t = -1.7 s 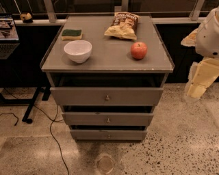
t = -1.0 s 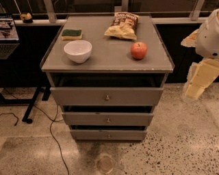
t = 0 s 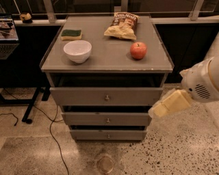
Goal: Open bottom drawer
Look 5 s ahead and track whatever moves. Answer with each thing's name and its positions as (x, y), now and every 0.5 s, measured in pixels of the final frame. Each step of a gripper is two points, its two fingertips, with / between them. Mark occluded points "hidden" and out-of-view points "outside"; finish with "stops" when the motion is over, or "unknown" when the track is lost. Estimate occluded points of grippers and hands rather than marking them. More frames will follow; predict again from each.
robot gripper with yellow fingers: (151, 115)/(152, 110) (141, 114)/(141, 110) (137, 114)/(138, 110) (133, 118)/(133, 114) (131, 120)/(131, 117) (133, 120)/(133, 116) (140, 116)/(139, 113) (143, 115)/(142, 111) (139, 118)/(139, 115) (135, 124)/(135, 120) (133, 127)/(133, 123)

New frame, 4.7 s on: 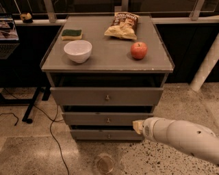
robot gripper with yellow fingers: (134, 125)/(133, 122) (133, 127)/(133, 124) (133, 129)/(132, 126) (132, 130)/(132, 127) (134, 133)/(134, 130) (136, 137)/(136, 134) (136, 142)/(136, 138) (135, 142)/(136, 139) (133, 146)/(133, 143) (129, 152)/(130, 149) (130, 152)/(131, 149)

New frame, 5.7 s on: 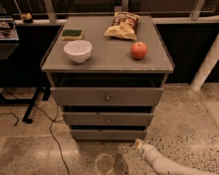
robot gripper with yellow fingers: (136, 142)/(137, 139) (135, 139)/(136, 137) (133, 136)/(134, 133) (133, 134)/(134, 132) (132, 134)/(134, 132) (131, 134)/(133, 132) (132, 133)/(133, 131) (130, 130)/(132, 128) stops

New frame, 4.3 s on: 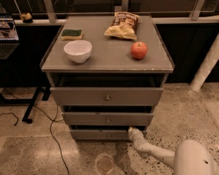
grey wooden drawer with knob: (108, 133) (108, 133) (108, 133) (108, 134) (108, 136) (108, 138) (108, 138) (108, 138) (108, 139) (108, 140) (108, 142)
robot gripper with yellow fingers: (129, 129)/(131, 127) (129, 129)/(131, 128) (129, 130)/(130, 128) (130, 131)/(131, 129) (133, 135)/(134, 133) (135, 137)/(136, 135) (133, 137)/(135, 135) (132, 137)/(133, 135) (132, 140)/(134, 138) (133, 141)/(134, 139) (135, 143)/(137, 141)

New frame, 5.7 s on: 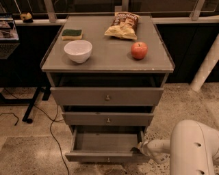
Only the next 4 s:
grey wooden drawer with knob: (108, 144) (108, 144) (108, 144) (108, 145) (108, 146) (108, 148) stops
robot gripper with yellow fingers: (138, 148)/(139, 145) (135, 149)/(136, 146) (132, 150)/(134, 148) (131, 152)/(132, 149) (131, 153)/(133, 150) (133, 155)/(134, 153) (134, 154)/(135, 151) (131, 150)/(132, 148) (127, 146)/(128, 144)

